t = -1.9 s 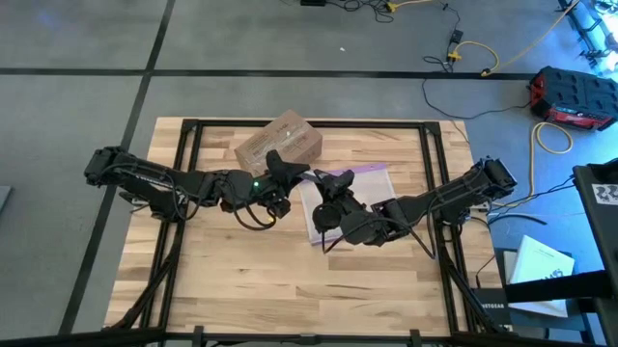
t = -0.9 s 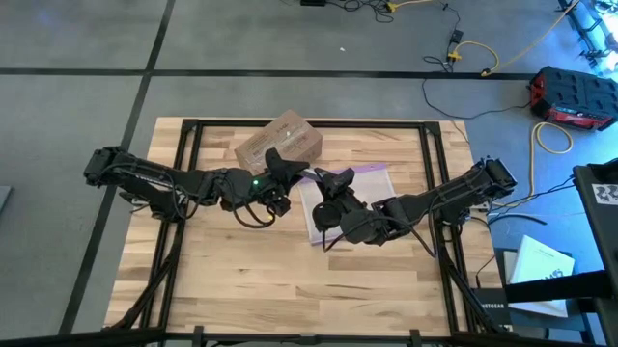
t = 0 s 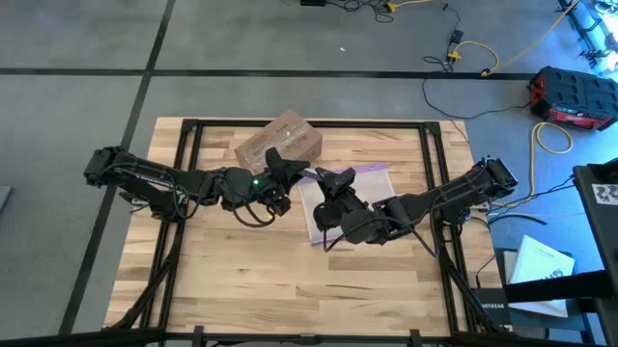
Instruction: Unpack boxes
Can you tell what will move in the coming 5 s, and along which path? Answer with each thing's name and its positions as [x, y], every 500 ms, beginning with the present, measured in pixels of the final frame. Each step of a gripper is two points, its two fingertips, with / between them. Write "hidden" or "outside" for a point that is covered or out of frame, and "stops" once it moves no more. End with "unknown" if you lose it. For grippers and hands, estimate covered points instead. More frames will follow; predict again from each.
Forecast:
gray utility knife: [309, 174] [309, 174] [310, 174] [310, 173] [311, 172] [312, 171] [312, 170] [310, 159] [309, 149] [309, 148] [309, 158]
robot's left gripper: [306, 154]/[305, 159] [306, 154]/[305, 159] [306, 153]/[305, 159] [307, 154]/[306, 159] [307, 153]/[306, 158] [307, 151]/[306, 157] [307, 151]/[306, 157] [297, 139]/[297, 144] [293, 129]/[294, 135] [302, 144]/[303, 150] [306, 150]/[307, 157]
robot's right gripper: [320, 179]/[321, 174] [320, 179]/[321, 174] [321, 179]/[322, 174] [324, 179]/[324, 174] [327, 177]/[327, 172] [328, 176]/[329, 171] [330, 175]/[330, 170] [333, 165]/[335, 156] [326, 174]/[328, 159] [316, 169]/[318, 152] [311, 164]/[312, 148]

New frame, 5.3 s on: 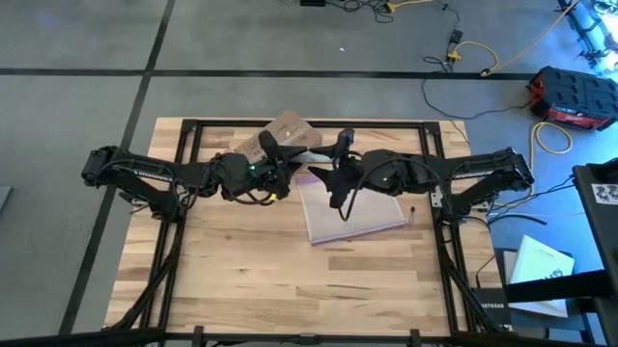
gray utility knife: [310, 158] [310, 159] [309, 160] [311, 160] [318, 155] [327, 148] [331, 150] [331, 149] [330, 149] stops
robot's left gripper: [306, 150]/[307, 157] [307, 151]/[308, 157] [307, 152]/[308, 157] [307, 152]/[308, 156] [305, 141]/[306, 149] [305, 138]/[310, 153] [310, 137]/[315, 157] [318, 146]/[322, 165] [316, 138]/[320, 157] stops
robot's right gripper: [309, 166]/[310, 150] [309, 164]/[311, 148] [309, 163]/[310, 153] [311, 159]/[312, 154] [318, 151]/[318, 146] [327, 141]/[326, 138] [330, 147]/[328, 145] [328, 145]/[326, 143] [326, 147]/[324, 145] stops

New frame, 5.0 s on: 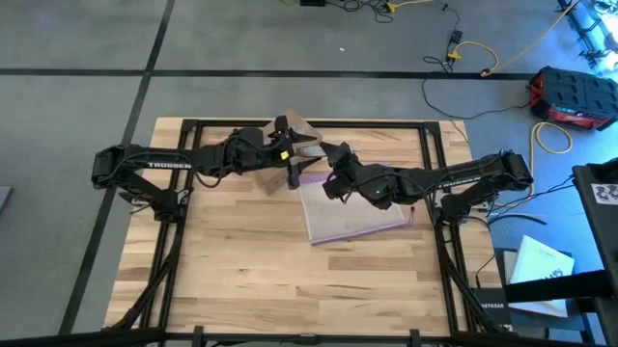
robot's left gripper: [317, 139]/[321, 157] [319, 148]/[321, 157] [318, 146]/[318, 149] [316, 143]/[317, 146] [316, 145]/[317, 148] [317, 148]/[317, 151] [318, 153]/[318, 157] [318, 149]/[319, 169] [316, 138]/[322, 162] [323, 144]/[327, 168] [323, 143]/[328, 163]
robot's right gripper: [323, 146]/[322, 144] [323, 147]/[322, 145] [323, 154]/[323, 144] [325, 155]/[326, 142] [326, 151]/[327, 138] [328, 143]/[328, 138] [332, 140]/[332, 137] stops

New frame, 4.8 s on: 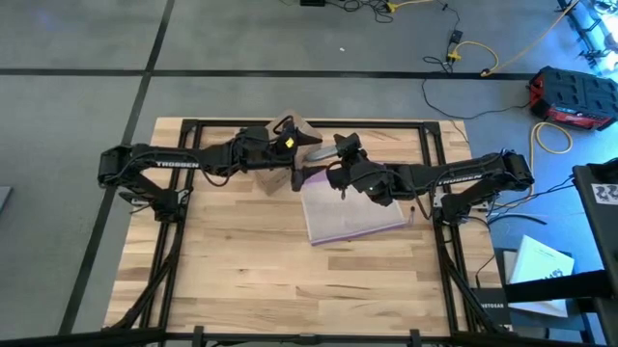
gray utility knife: [330, 151] [326, 153] [325, 157] [324, 157] [323, 158] [322, 157] [319, 152] [317, 151] [316, 160] [314, 167] [314, 167]
robot's left gripper: [322, 141]/[327, 165] [325, 143]/[328, 159] [325, 151]/[327, 167] [324, 153]/[327, 169] [325, 158]/[326, 167] [323, 153]/[324, 161] [315, 145]/[315, 153] [311, 144]/[312, 152] [312, 157]/[311, 165] stops
robot's right gripper: [336, 137]/[336, 136] [333, 140]/[332, 138] [330, 143]/[329, 141] [330, 144]/[329, 142] [331, 144]/[330, 142] [330, 146]/[331, 138] [322, 167]/[328, 151] [321, 189]/[326, 173] [329, 183]/[333, 164] [318, 178]/[320, 162] [320, 171]/[320, 159]

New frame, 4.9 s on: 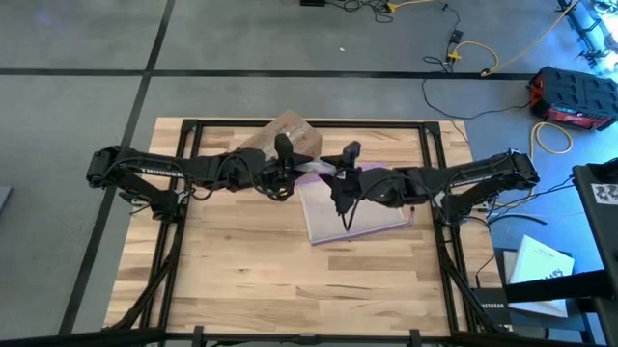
robot's left gripper: [313, 160]/[312, 167] [313, 160]/[312, 167] [314, 154]/[313, 165] [314, 154]/[313, 163] [313, 153]/[313, 160] [313, 149]/[313, 157] stops

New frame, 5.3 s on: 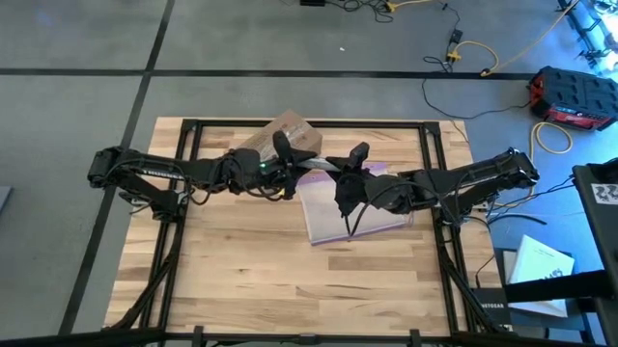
robot's left gripper: [314, 146]/[314, 153] [312, 143]/[313, 151] [313, 145]/[314, 153] [314, 148]/[314, 155] [313, 143]/[315, 155] [314, 145]/[314, 153] [314, 145]/[314, 153] [313, 144]/[314, 151] [314, 145]/[314, 152] [314, 145]/[314, 152] [311, 134]/[313, 146]
robot's right gripper: [327, 170]/[328, 163] [320, 170]/[323, 155] [314, 165]/[315, 150] [314, 161]/[315, 153] [314, 160]/[315, 152] [315, 162]/[316, 154] [319, 164]/[319, 157] [322, 165]/[323, 158] [325, 167]/[326, 160] stops

